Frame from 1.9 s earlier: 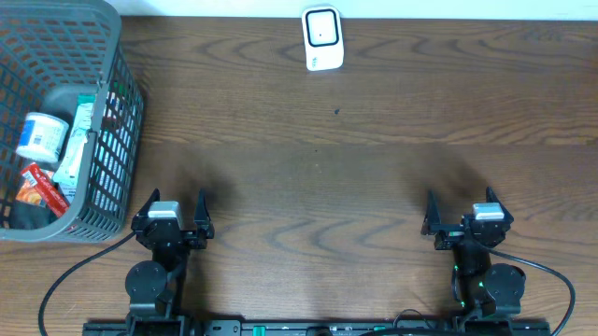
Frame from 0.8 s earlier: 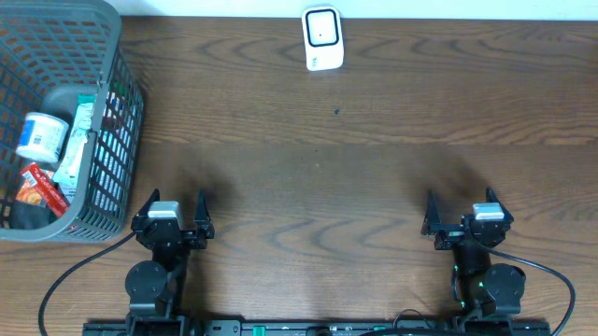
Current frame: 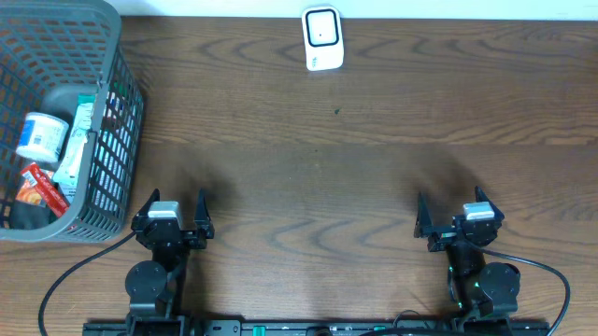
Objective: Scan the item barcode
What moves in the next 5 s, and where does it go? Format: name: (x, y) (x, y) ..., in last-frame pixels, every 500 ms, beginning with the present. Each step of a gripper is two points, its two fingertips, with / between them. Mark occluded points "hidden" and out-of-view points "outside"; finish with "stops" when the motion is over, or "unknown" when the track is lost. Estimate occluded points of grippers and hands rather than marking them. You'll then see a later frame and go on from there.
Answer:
robot's left gripper: (160, 191)/(201, 191) (160, 191)/(201, 191) (160, 191)/(201, 191) (161, 191)/(201, 191) (136, 200)/(183, 199) (83, 121)/(146, 116) (78, 78)/(134, 66) (1, 83)/(58, 60) outside/(17, 51) (23, 65)/(76, 58) (50, 75)/(97, 69)
robot's right gripper: (421, 194)/(472, 188) (421, 194)/(472, 188) (421, 194)/(472, 188) (421, 194)/(472, 188) (421, 194)/(472, 188) (421, 194)/(472, 188) (413, 196)/(462, 188) (439, 132)/(499, 124) (438, 81)/(499, 73) (428, 81)/(485, 74) (428, 81)/(484, 74)

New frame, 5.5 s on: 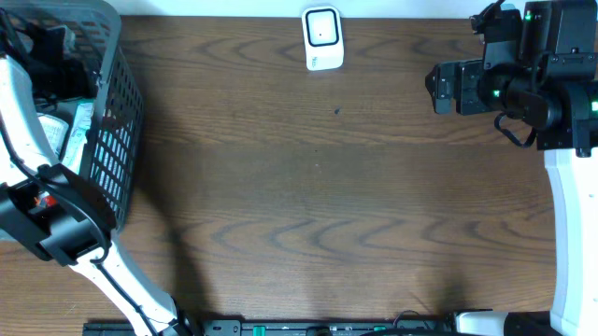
small jar with green lid: (113, 106) (113, 106) (113, 106) (113, 106) (105, 98) (66, 55) (35, 21) (211, 22) (320, 119) (356, 160) (361, 170)
robot's left gripper: (69, 95)/(113, 89) (79, 96)/(122, 93) (86, 110)/(127, 108) (91, 106)/(123, 105) (98, 115)/(127, 113) (84, 100)/(114, 99) outside/(19, 17) (152, 35)/(195, 34) (311, 130)/(343, 139) (348, 168)/(375, 179) (343, 169)/(379, 183)

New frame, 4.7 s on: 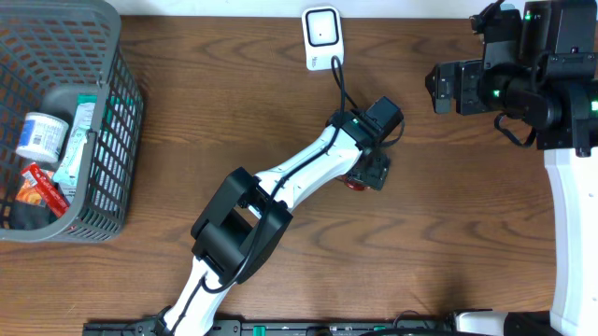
robot's left gripper: (345, 168)/(376, 180) (344, 170)/(380, 184) (343, 152)/(380, 167) (314, 99)/(356, 112) (121, 35)/(176, 23) outside outside/(46, 106) (27, 140)/(74, 131) (31, 141)/(70, 135) (34, 143)/(74, 136) (32, 139)/(69, 131)

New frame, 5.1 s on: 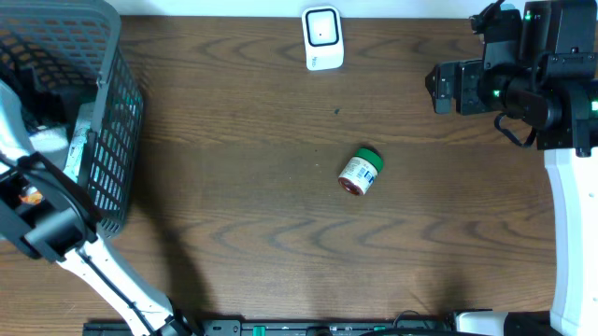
white tub with blue label: (44, 132) hidden (245, 101) (283, 134) (316, 153) (322, 157) (324, 164) stops
robot's left gripper: (24, 130)/(62, 122) outside (146, 59)/(194, 59) (282, 133)/(315, 145) (303, 147)/(333, 158) (306, 156)/(338, 164) (306, 160)/(338, 166) (311, 162)/(346, 167) (310, 160)/(348, 166) (307, 151)/(346, 158) (308, 129)/(348, 137)

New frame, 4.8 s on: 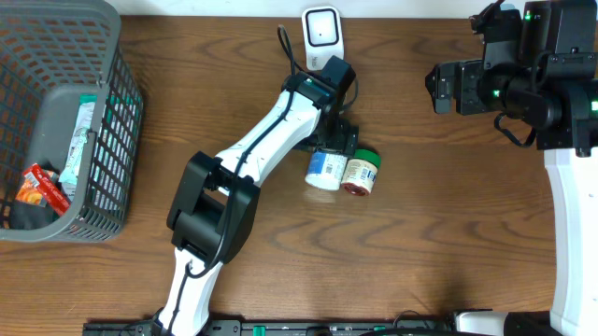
light teal wipes packet: (77, 156) (77, 156) (77, 156) (77, 156) (77, 156) (77, 156) (78, 147) (75, 126) (53, 96) (31, 66) (116, 84)
robot's left gripper: (309, 144)/(348, 151) (277, 86)/(324, 93) (28, 73)/(81, 43) (1, 145)/(45, 112) (41, 156)/(82, 135) (65, 165)/(99, 145) (82, 162)/(103, 146) (89, 166)/(110, 150) (82, 141)/(84, 140) outside (174, 85)/(177, 84)

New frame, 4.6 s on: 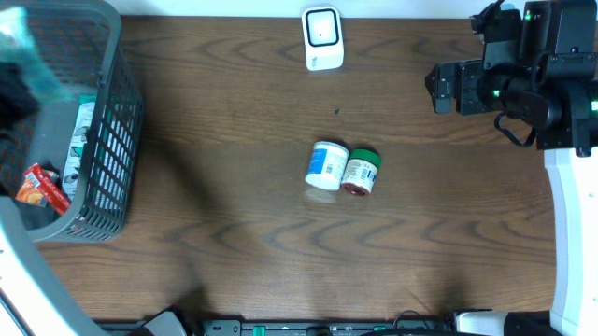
light teal wipes packet: (26, 60) (139, 90) (251, 121) (281, 143) (286, 153) (287, 157) (288, 159) stops
robot's left gripper: (17, 74)/(20, 72) (197, 88)/(199, 88) (262, 122)/(264, 122) (279, 149)/(281, 148) (280, 152)/(283, 151) (263, 154)/(288, 152) (262, 145)/(266, 144) (265, 175)/(269, 175) (260, 158)/(264, 158) (269, 156)/(273, 157) (228, 103)/(243, 104)

